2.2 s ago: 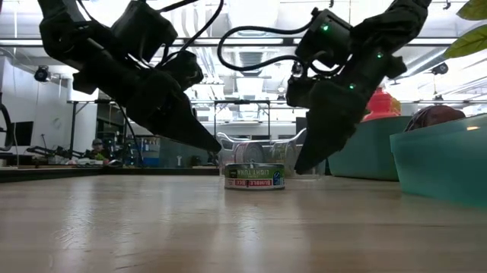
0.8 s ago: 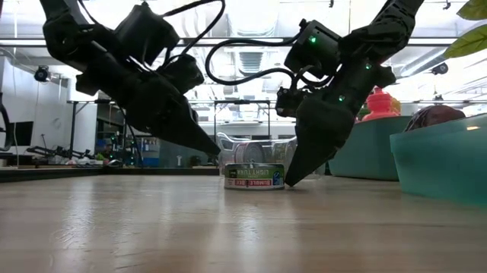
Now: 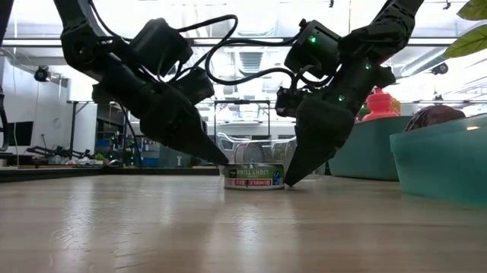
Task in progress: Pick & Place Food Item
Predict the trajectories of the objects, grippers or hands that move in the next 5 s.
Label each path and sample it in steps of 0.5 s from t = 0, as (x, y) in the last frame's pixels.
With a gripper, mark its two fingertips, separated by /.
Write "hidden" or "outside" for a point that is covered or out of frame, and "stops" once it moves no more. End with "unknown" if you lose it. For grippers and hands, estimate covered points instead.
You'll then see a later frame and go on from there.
robot's left gripper: (227, 164)/(226, 163) (228, 167)/(227, 166) (228, 167)/(226, 167) (227, 168)/(226, 167) (223, 174)/(221, 174) (223, 173)/(222, 173) (224, 172)/(222, 173) (227, 169)/(225, 169) (227, 169)/(226, 169) (227, 169)/(226, 169) (231, 164)/(230, 164)
robot's right gripper: (285, 185)/(287, 186) (284, 185)/(286, 186) (280, 181)/(281, 183) (278, 172)/(280, 174) (292, 180)/(294, 177) (300, 152)/(292, 153) (296, 115)/(292, 116) (300, 112)/(299, 120) (305, 122)/(301, 123) (307, 125)/(304, 126) (312, 153)/(311, 153)

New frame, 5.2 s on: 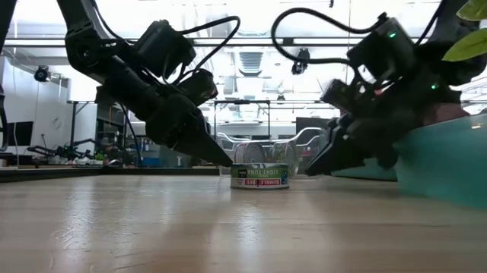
green-labelled Bumble Bee tuna can: (259, 176) (259, 176) (259, 176) (259, 176) (258, 176) (256, 176) (254, 176) (255, 176) (256, 175) (256, 175) (234, 153)
robot's right gripper: (307, 174)/(307, 173) (293, 176)/(293, 175) (285, 162)/(285, 161) (290, 171)/(290, 170) (291, 182)/(291, 181) (285, 188)/(285, 187) (280, 184)/(280, 183) (282, 173)/(281, 172) (283, 171)/(282, 170) (284, 170)/(283, 170) (243, 99)/(243, 100)

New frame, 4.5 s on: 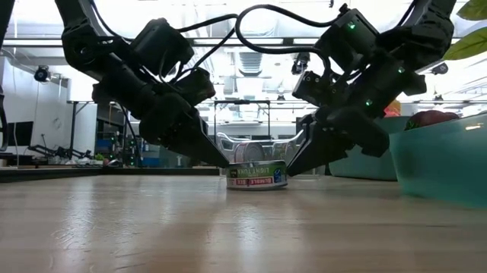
green-labelled Bumble Bee tuna can: (256, 175) (234, 153) (154, 154) (148, 154) (167, 154) (182, 154) (184, 154) (187, 154) stops
robot's left gripper: (228, 167)/(227, 168) (229, 168)/(228, 169) (226, 171)/(225, 172) (226, 170)/(226, 171) (229, 146)/(230, 148) (197, 47)/(198, 41) outside (159, 22)/(149, 16) (182, 50)/(180, 43) (181, 56)/(179, 48) (184, 52)/(184, 44)
robot's right gripper: (284, 170)/(283, 170) (243, 99)/(243, 100) (241, 94)/(241, 94) (241, 92)/(241, 93) (241, 89)/(241, 90) (289, 71)/(290, 72) (345, 67)/(345, 68) (352, 74)/(352, 75) stops

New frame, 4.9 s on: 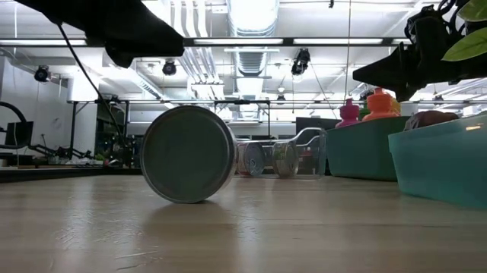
green-labelled Bumble Bee tuna can: (189, 154) (188, 154) (188, 154) (188, 154) (195, 155) (204, 155) (221, 136) (263, 66) (266, 89) (268, 111) (269, 134)
robot's left gripper: (184, 49)/(183, 39) (186, 53)/(186, 42) (187, 73)/(182, 51) (189, 110)/(178, 98) (191, 151)/(185, 148) (201, 147)/(200, 147) (213, 133)/(213, 134) (254, 65)/(262, 61) (254, 70)/(262, 66) (261, 112)/(270, 110) (260, 133)/(270, 130)

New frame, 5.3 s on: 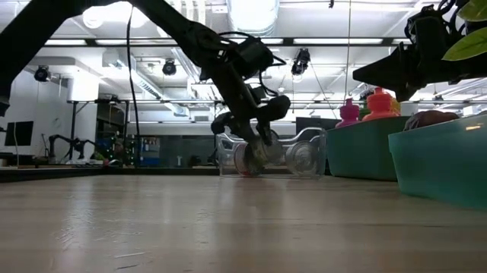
green-labelled Bumble Bee tuna can: (267, 147) (264, 154) (263, 159) stops
robot's left gripper: (259, 145)/(269, 143) (257, 148)/(268, 146) (253, 149)/(276, 145) (264, 115)/(284, 104) (281, 56)/(290, 42) outside outside outside outside (86, 13)/(86, 13) (82, 17)/(82, 17)

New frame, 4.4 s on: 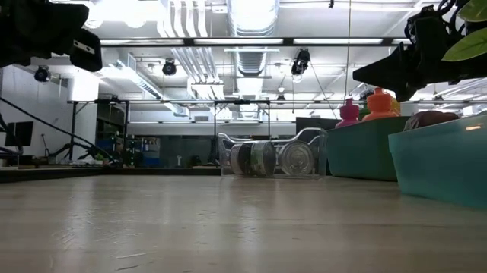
robot's left gripper: (88, 12)/(88, 12) (81, 17)/(81, 17) (82, 30)/(82, 30) (82, 42)/(82, 42) stops
robot's right gripper: (352, 75)/(352, 77) (352, 75)/(352, 77) (352, 76)/(352, 77) (352, 76)/(352, 77) (355, 79)/(355, 80) (361, 64)/(360, 65) (372, 65)/(370, 66) (388, 50)/(387, 52) (382, 64)/(381, 65) stops

